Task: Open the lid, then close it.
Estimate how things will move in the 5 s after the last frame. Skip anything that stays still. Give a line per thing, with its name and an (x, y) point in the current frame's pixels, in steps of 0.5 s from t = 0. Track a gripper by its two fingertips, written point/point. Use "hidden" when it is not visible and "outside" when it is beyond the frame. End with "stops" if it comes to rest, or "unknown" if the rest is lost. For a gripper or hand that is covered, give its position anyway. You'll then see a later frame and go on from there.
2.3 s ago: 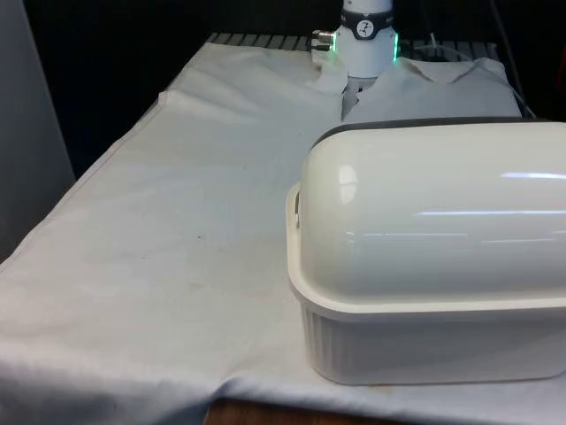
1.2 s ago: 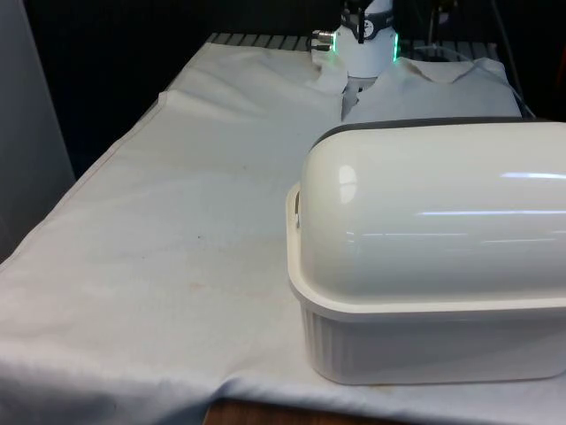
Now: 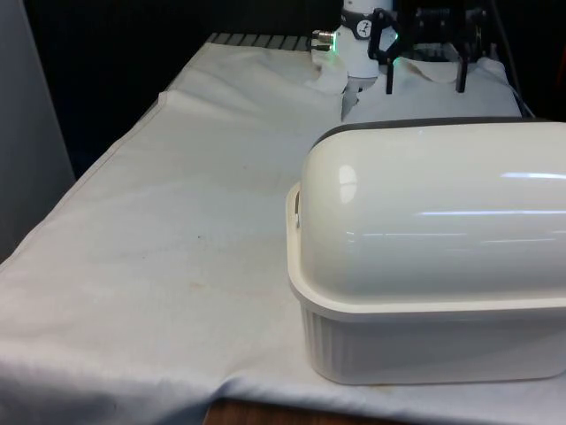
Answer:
black robot gripper: (389, 93)/(460, 91) (385, 118)/(456, 116) (369, 136)/(442, 135) (370, 148)/(421, 147) (390, 154)/(398, 154) (402, 153)/(410, 153) (410, 152)/(418, 152) (412, 153)/(420, 153) (414, 155)/(422, 155) (419, 144)/(427, 144) (425, 131)/(433, 131)

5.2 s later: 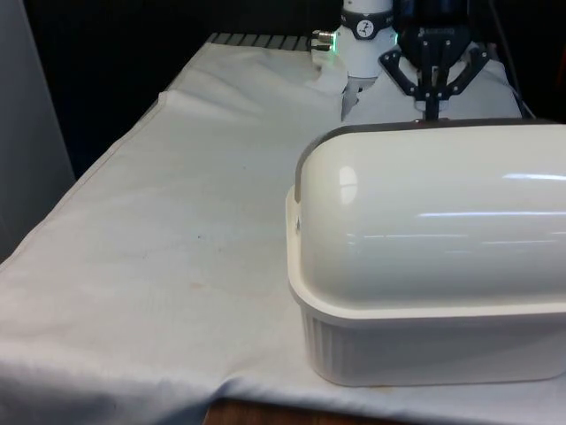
gray box lid with copper handle: (436, 143) (439, 147) (443, 151) stops
black robot gripper: (428, 126)/(435, 126) (448, 119)/(456, 119) (468, 112)/(476, 112) (480, 86)/(490, 86) (490, 47)/(499, 47) (491, 22)/(500, 22) (489, 20)/(498, 20) (489, 25)/(498, 25) (490, 26)/(500, 26) (476, 37)/(514, 37) (462, 49)/(529, 49)

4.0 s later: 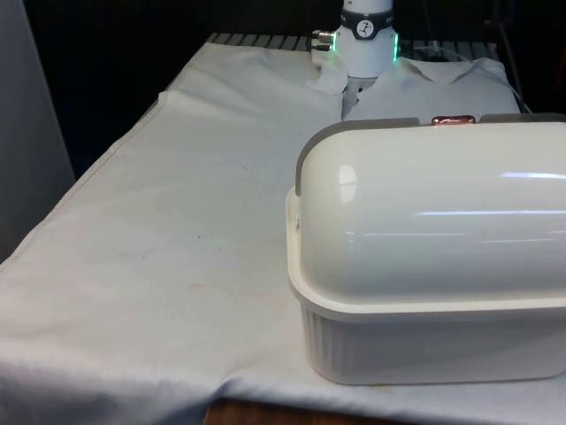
black robot gripper: (490, 26)/(500, 26) (476, 37)/(514, 37) (462, 49)/(529, 49) (448, 60)/(544, 60) (474, 89)/(519, 89) (488, 107)/(504, 107) (489, 116)/(499, 116) (482, 122)/(492, 122) (472, 126)/(481, 126) (463, 128)/(471, 128) (454, 126)/(463, 126)

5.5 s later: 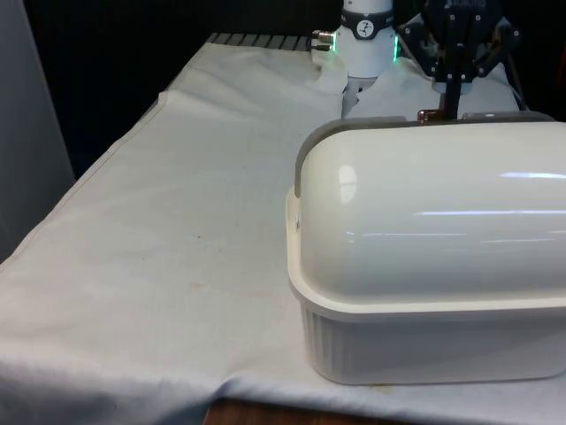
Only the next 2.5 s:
black robot gripper: (446, 125)/(454, 125) (440, 130)/(448, 130) (434, 136)/(442, 136) (431, 130)/(439, 130) (428, 121)/(436, 121) (426, 112)/(434, 112)

